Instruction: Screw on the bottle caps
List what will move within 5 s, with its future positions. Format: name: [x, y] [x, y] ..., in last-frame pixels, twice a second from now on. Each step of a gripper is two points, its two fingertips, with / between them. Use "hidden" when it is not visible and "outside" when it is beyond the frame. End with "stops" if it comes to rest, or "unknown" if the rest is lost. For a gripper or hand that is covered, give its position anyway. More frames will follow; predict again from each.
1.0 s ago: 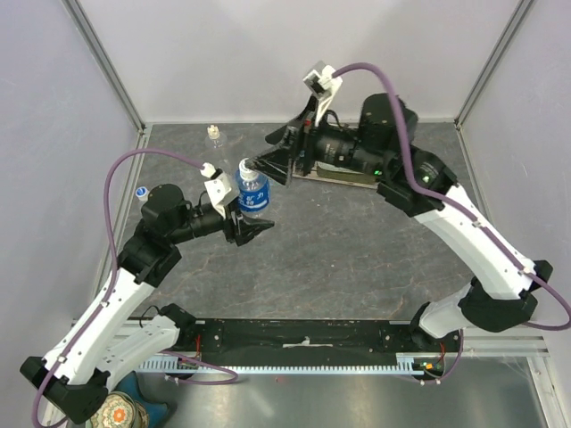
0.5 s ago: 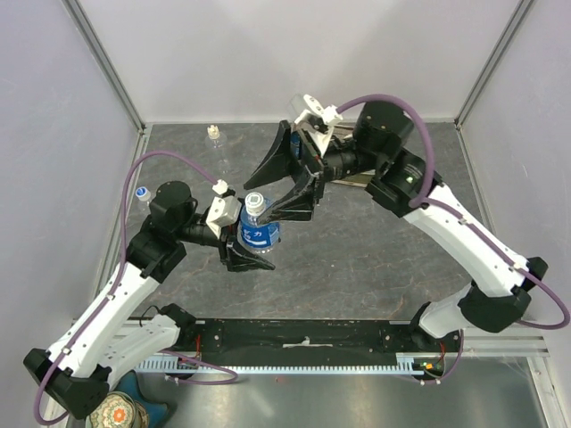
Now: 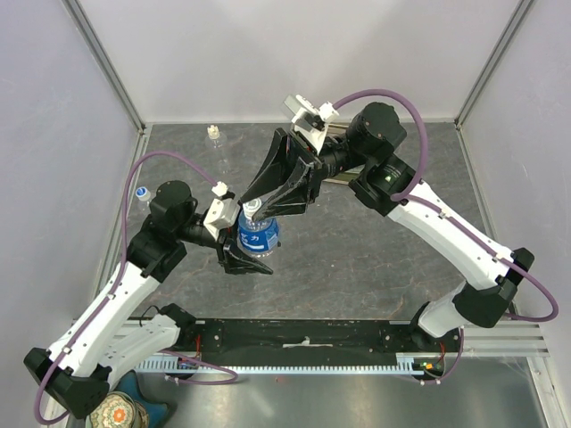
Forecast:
blue-labelled clear bottle: [258, 233] [257, 232] [255, 232] [256, 224] [251, 211] [246, 198] [255, 220] [255, 238] [253, 245] [254, 244] [255, 237]
white bottle cap: [252, 207] [251, 205] [249, 204] [252, 202] hidden hidden [252, 203] [248, 215] [245, 222] [246, 221] [248, 214]
robot's left gripper: [280, 246]/[273, 270] [279, 247]/[272, 271] [279, 249]/[271, 273] [278, 232]/[277, 255] [255, 201]/[268, 218] [243, 206]/[257, 220] [266, 219]/[273, 240] [277, 258]/[269, 282] [277, 260]/[268, 283] [277, 259]/[268, 283] [277, 248]/[273, 271]
robot's right gripper: [254, 215]/[243, 198] [252, 211]/[239, 190] [248, 207]/[242, 196] [252, 196]/[249, 185] [232, 168]/[240, 160] [240, 167]/[252, 164] [246, 162]/[277, 142] [255, 216]/[252, 181] [248, 226]/[238, 198] [243, 227]/[236, 209] [245, 222]/[242, 210]

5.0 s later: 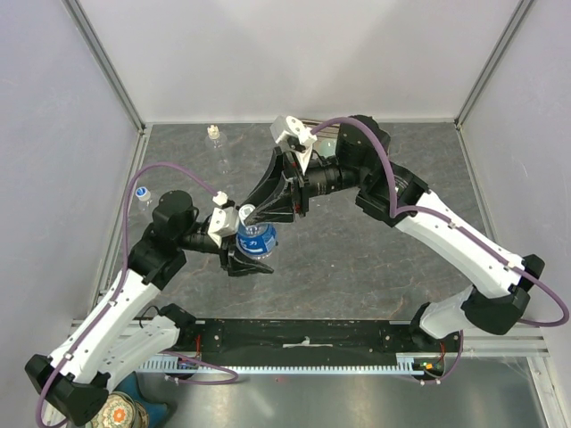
blue-labelled clear bottle: [255, 236] [247, 204] [247, 206] [248, 205] [252, 206] [232, 196] [220, 190] [216, 197] [214, 202] stops
white bottle cap: [248, 213] [240, 179] [240, 181] [241, 180] hidden [215, 175] [215, 174] [212, 182] [209, 188] stops
robot's left gripper: [277, 245]/[273, 268] [264, 214]/[272, 234] [263, 216]/[271, 236] [261, 215]/[270, 235] [226, 195]/[251, 221] [163, 174]/[202, 189] [162, 178]/[200, 191] [164, 180]/[202, 191] stops
robot's right gripper: [245, 218]/[243, 207] [238, 184]/[244, 175] [232, 188]/[250, 164] [233, 183]/[239, 173] [239, 183]/[246, 174] [215, 182]/[222, 176] [211, 176]/[217, 170] [202, 188]/[209, 181] [203, 195]/[219, 179] [200, 195]/[221, 174] [201, 192]/[222, 171]

